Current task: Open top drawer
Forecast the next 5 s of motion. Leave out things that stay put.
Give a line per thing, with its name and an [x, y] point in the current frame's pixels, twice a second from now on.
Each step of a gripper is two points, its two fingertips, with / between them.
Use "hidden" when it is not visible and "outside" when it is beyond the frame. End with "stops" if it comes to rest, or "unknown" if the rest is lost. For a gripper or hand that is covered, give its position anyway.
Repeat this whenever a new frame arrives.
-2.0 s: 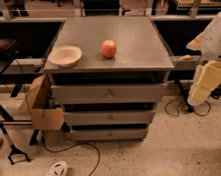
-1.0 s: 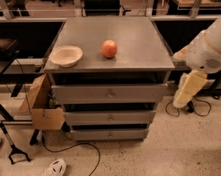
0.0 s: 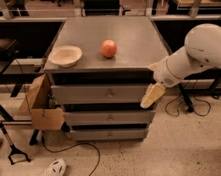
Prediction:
robot gripper: [148, 67]/[143, 107] [146, 68]/[141, 107] [138, 76]/[135, 111] [133, 82]/[129, 114] [131, 81]/[126, 113] [128, 82]/[123, 114] [127, 84]/[121, 112] [127, 86]/[123, 103] [128, 88]/[124, 96] [127, 89]/[125, 95] [127, 90]/[125, 96]

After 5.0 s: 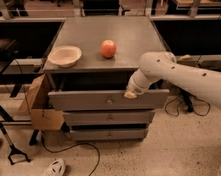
grey top drawer: [109, 93] [109, 95] [109, 95] [109, 95] [109, 95] [109, 95] [109, 96] [109, 97] [109, 98] stops
robot gripper: [127, 90]/[125, 96] [127, 92]/[125, 99] [131, 91]/[131, 111] [136, 90]/[137, 125] [136, 90]/[138, 128] [135, 92]/[135, 118] [134, 94]/[133, 108] [134, 97]/[134, 105] [135, 100]/[135, 107] [135, 100]/[135, 109] [136, 101]/[137, 116]

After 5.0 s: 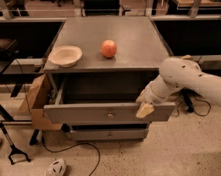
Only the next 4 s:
grey top drawer: [109, 100] [109, 100] [109, 100] [109, 101] [109, 103] [109, 106] [110, 107] stops
robot gripper: [136, 101]/[137, 116] [148, 96]/[153, 132] [148, 98]/[152, 134] [149, 102]/[152, 132] [150, 108]/[151, 125] [150, 114]/[151, 124] [152, 116]/[152, 125] [151, 117]/[153, 130] [151, 118]/[155, 135]

